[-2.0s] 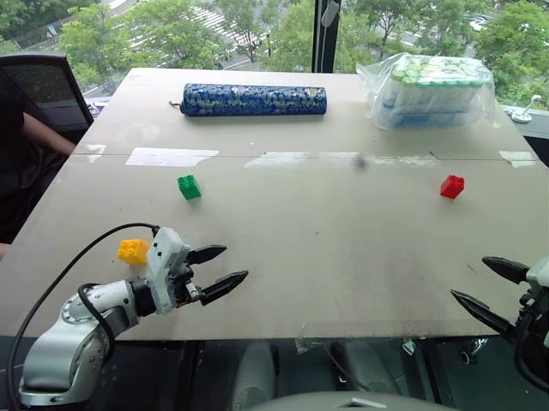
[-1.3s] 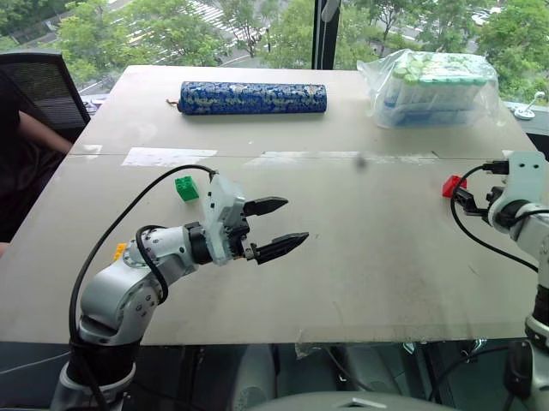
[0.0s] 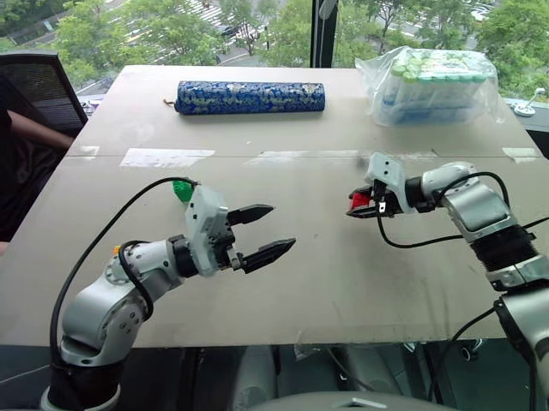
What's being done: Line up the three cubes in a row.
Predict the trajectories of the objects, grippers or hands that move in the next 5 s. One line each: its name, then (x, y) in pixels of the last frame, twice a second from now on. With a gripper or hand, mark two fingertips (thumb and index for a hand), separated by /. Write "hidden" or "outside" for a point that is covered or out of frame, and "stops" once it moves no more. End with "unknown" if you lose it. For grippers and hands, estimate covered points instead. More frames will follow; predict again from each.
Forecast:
red cube: (360, 203) (356, 210) (353, 216) (349, 222) (347, 218) (346, 212) (351, 214) (355, 216) stops
green cube: (187, 188) (187, 188) (187, 188) (187, 188) (187, 188) (187, 188) (187, 188) (187, 188) (187, 188) (232, 194) (293, 211)
left gripper: (274, 207)/(296, 240) (264, 210)/(287, 240) (256, 211)/(281, 239) (248, 212)/(274, 238) (249, 214)/(274, 240) (246, 213)/(271, 238) (229, 203)/(259, 221) (195, 187)/(231, 193) (183, 182)/(211, 183) (228, 192)/(243, 198) (297, 204)/(304, 223)
right gripper: (349, 196)/(346, 213) (346, 200)/(345, 222) (343, 201)/(343, 231) (340, 202)/(341, 239) (345, 205)/(342, 230) (345, 200)/(344, 223) (349, 194)/(349, 224) (353, 189)/(352, 228) (372, 181)/(357, 227) (398, 192)/(377, 237) (427, 213)/(401, 255)
human hand: outside outside outside outside (1, 197)/(3, 211) (1, 210)/(3, 219) outside outside outside outside outside

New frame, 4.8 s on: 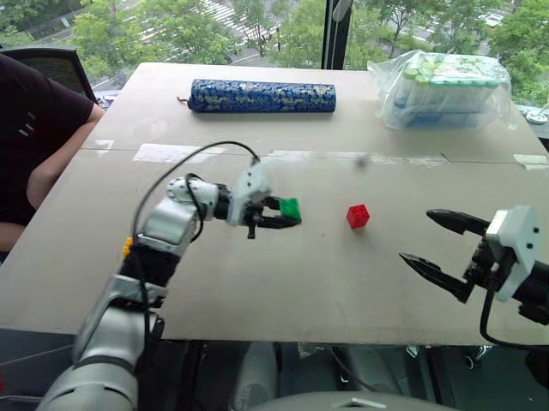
green cube: (290, 210) (298, 214) (305, 218) (311, 222) stops
yellow cube: (133, 253) (133, 253) (133, 253) (133, 253) (133, 253) (133, 253) (137, 250) (193, 234) (250, 219) (262, 217) (265, 217)
left gripper: (294, 205)/(301, 222) (302, 204)/(307, 226) (309, 203)/(313, 230) (314, 198)/(317, 228) (203, 164)/(226, 180) (124, 227)/(159, 224) (129, 244)/(154, 241) (191, 226)/(207, 233) (253, 207)/(260, 226) (267, 205)/(271, 225) (272, 205)/(273, 227)
right gripper: (425, 212)/(399, 253) (429, 214)/(404, 258) (433, 217)/(410, 263) (438, 206)/(417, 256) (429, 172)/(423, 228) (390, 182)/(395, 241) (389, 183)/(392, 240) (405, 188)/(405, 241) (422, 193)/(418, 243) (425, 191)/(419, 241) (425, 188)/(419, 240)

